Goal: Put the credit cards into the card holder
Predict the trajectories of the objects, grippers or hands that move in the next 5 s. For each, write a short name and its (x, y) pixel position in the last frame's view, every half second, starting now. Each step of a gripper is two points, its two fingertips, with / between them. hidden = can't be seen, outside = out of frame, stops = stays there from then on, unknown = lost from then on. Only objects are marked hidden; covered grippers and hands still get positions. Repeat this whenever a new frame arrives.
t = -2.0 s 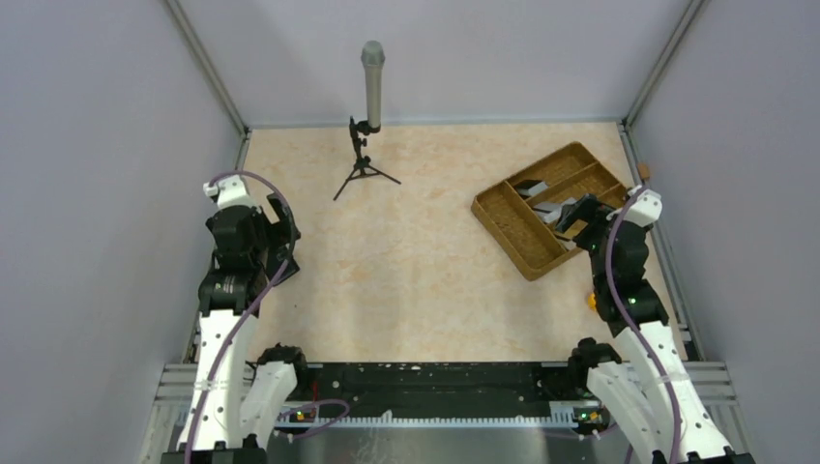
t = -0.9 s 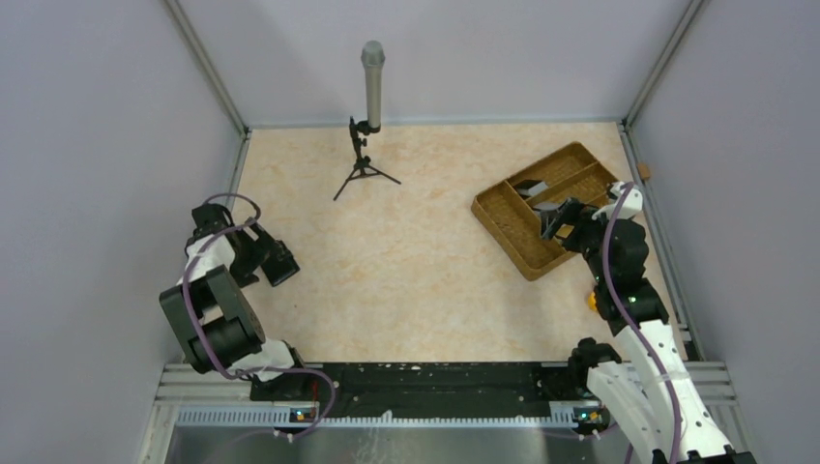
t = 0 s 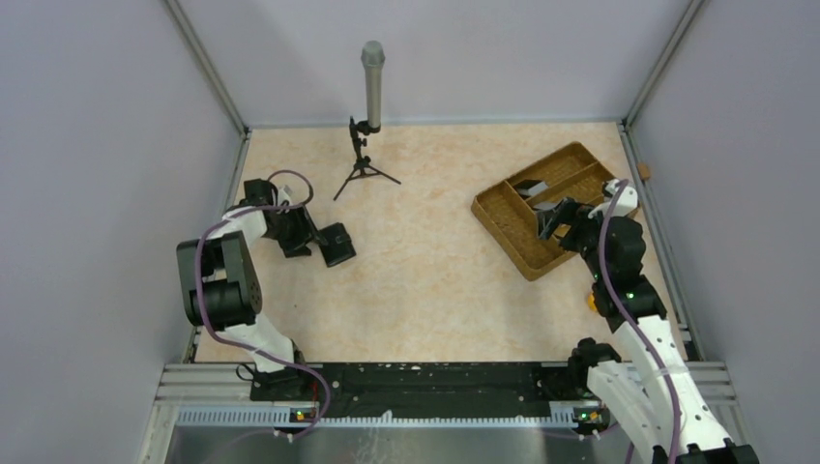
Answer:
black card holder with blue lining: (336, 245) (336, 245) (340, 241) (373, 228) (409, 240) (419, 255) (419, 242) (407, 251) (406, 246) stops
robot's left gripper: (312, 252)/(326, 243) (321, 250)/(329, 244) (328, 244)/(328, 244) (359, 221)/(359, 221) (401, 242)/(401, 242) (400, 243)/(412, 255) (363, 216)/(386, 202) (386, 244)/(401, 222) (391, 255)/(399, 243) (388, 234)/(388, 234) (397, 240)/(397, 240)
robot's right gripper: (540, 211)/(576, 218) (536, 214)/(571, 220) (530, 216)/(565, 222) (492, 229)/(518, 225) (439, 232)/(454, 223) (426, 242)/(426, 242) (429, 235)/(430, 234) (405, 255)/(405, 254) (398, 254)/(399, 253) (408, 263)/(428, 233) (425, 242)/(436, 225)

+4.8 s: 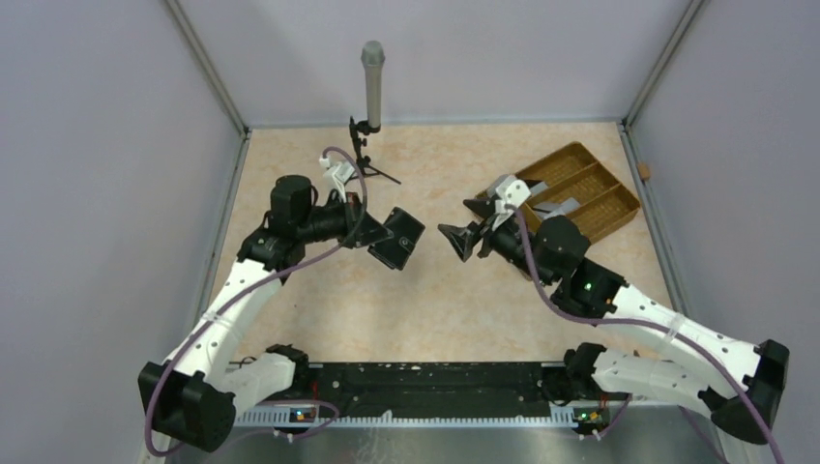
black card holder with blue lining: (397, 238) (404, 252) (406, 257) (406, 260) (408, 268) (404, 282) (402, 294) stops
robot's left gripper: (391, 232)/(392, 232) (400, 247)/(400, 247) (403, 251)/(403, 251) (404, 252)/(404, 253) (404, 259)/(404, 259) (403, 256)/(403, 256) (396, 291)/(396, 291) (398, 292)/(398, 292) (398, 291)/(398, 291) (398, 295)/(398, 295) (381, 302)/(408, 289)
robot's right gripper: (438, 224)/(461, 203) (419, 267)/(423, 252) (417, 274)/(420, 261) (415, 272)/(415, 269) (415, 279)/(415, 279) (413, 283)/(415, 273) (434, 272)/(457, 269) (425, 294)/(444, 296) (418, 294)/(432, 295) (420, 297)/(426, 297) (425, 287)/(426, 287)

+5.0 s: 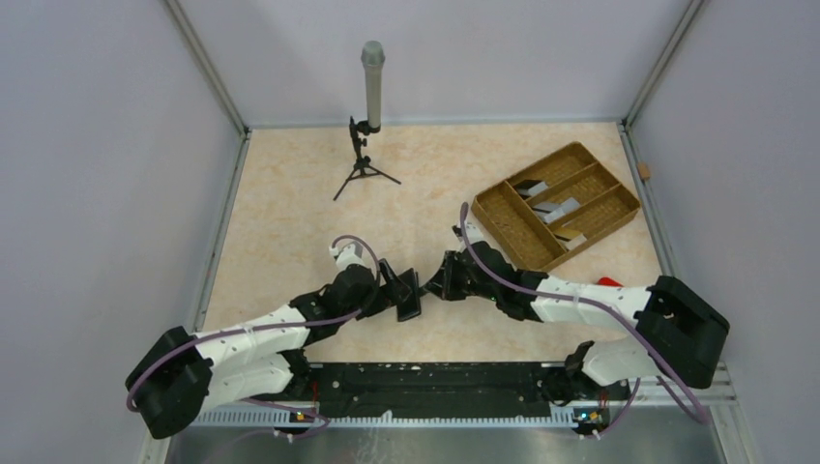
robot's left gripper: (381, 301)/(409, 289) (389, 296)/(418, 287) (392, 292)/(424, 286) (375, 291)/(409, 287) (368, 293)/(396, 288) (367, 299)/(383, 296) (377, 298)/(388, 296) (377, 298)/(392, 294) (369, 303)/(391, 297) (366, 299)/(389, 292) (361, 296)/(384, 289)
robot's right gripper: (426, 286)/(426, 286) (430, 287)/(430, 287) (431, 287)/(431, 287) (437, 286)/(438, 286) (443, 287)/(444, 287) (447, 292)/(452, 291) (441, 272)/(463, 269) (516, 221)/(554, 232) (567, 228)/(600, 250) (565, 231)/(593, 251) (570, 236)/(593, 253)

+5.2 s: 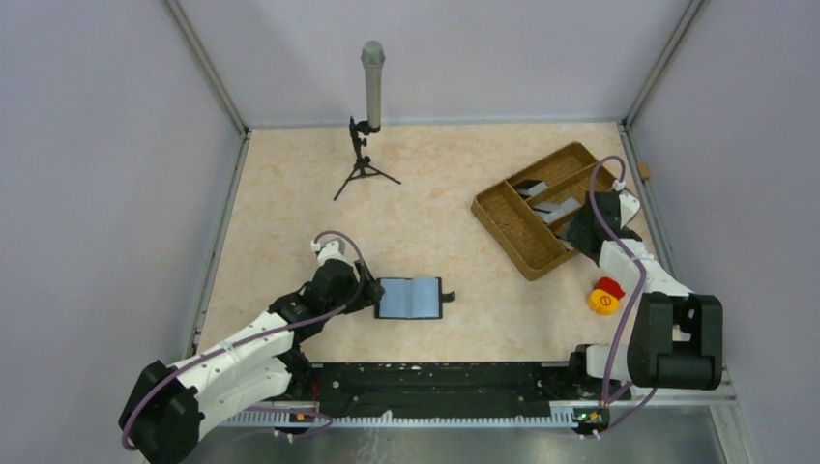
robot's right gripper: (572, 236)/(591, 250) (580, 238)/(593, 247) (584, 239)/(592, 245) (579, 234)/(592, 243) (570, 235)/(589, 247) (574, 237)/(588, 246) (578, 237)/(584, 241) (577, 239)/(585, 245) (577, 240)/(586, 246) (580, 239)/(582, 241) (585, 228)/(585, 228)

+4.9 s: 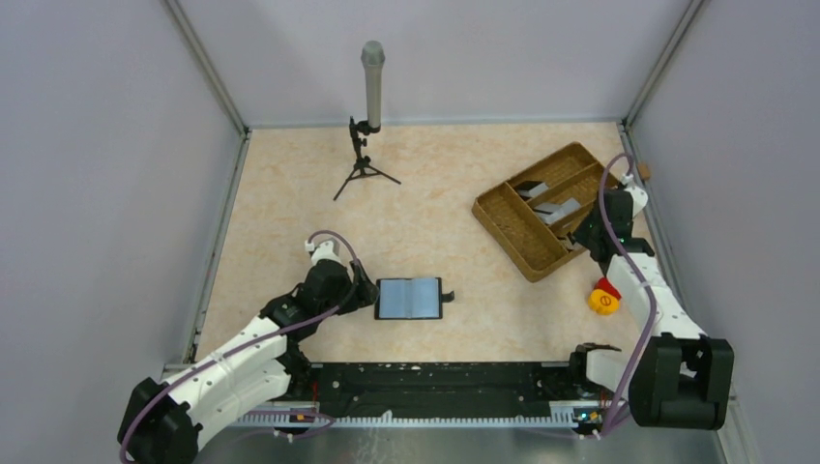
gold credit card with black stripe: (575, 237) (565, 209) (483, 267) (437, 306) (435, 304) (429, 289) (419, 265) (414, 254) (420, 271) (419, 292) (417, 297)
robot's left gripper: (351, 298)/(377, 290) (352, 256)/(386, 256) (405, 277)/(424, 294) (422, 294)/(427, 306) (426, 314)/(426, 314) (419, 285)/(419, 285) (415, 263)/(415, 263) (414, 264)/(414, 264) (391, 285)/(408, 276) (368, 304)/(386, 298) (368, 305)/(381, 301)
robot's right gripper: (583, 232)/(583, 232) (571, 209)/(571, 209) (467, 258)/(467, 258) (441, 295)/(441, 295) (439, 294)/(439, 288) (451, 266)/(459, 263) (432, 258)/(433, 258) (416, 253)/(416, 253) (422, 269)/(422, 269) (422, 291)/(422, 291) (419, 296)/(419, 296)

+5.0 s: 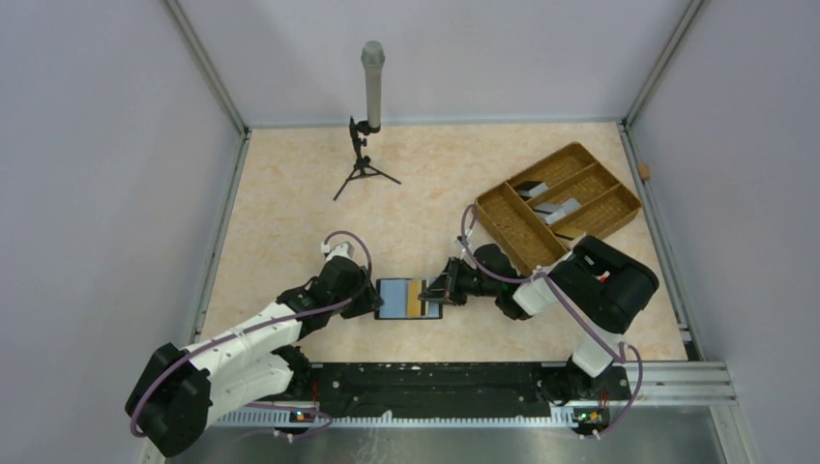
black card holder with blue lining: (410, 297) (410, 297) (410, 297) (410, 297) (410, 297) (410, 297) (410, 297) (410, 297) (415, 296) (432, 294) (438, 292)
gold credit card with black stripe: (416, 297) (413, 298) (411, 297) (410, 297) (410, 297) (410, 297) (409, 297) (406, 297) (409, 296) (428, 295) (434, 294)
robot's left gripper: (368, 305)/(382, 301) (371, 305)/(381, 301) (373, 303)/(383, 300) (375, 302)/(382, 300) (377, 300)/(383, 299) (377, 300)/(382, 299) (377, 300)/(382, 299) (378, 300)/(383, 299) (381, 301)/(385, 300) (385, 304)/(391, 303) (387, 304)/(396, 301)
robot's right gripper: (419, 296)/(419, 296) (416, 296)/(416, 296) (414, 296)/(414, 296) (413, 297)/(413, 297) (414, 296)/(414, 296) (414, 296)/(414, 296) (414, 296)/(414, 296) (409, 297)/(409, 297) (406, 293)/(412, 294) (415, 288)/(433, 288) (427, 288)/(450, 284)

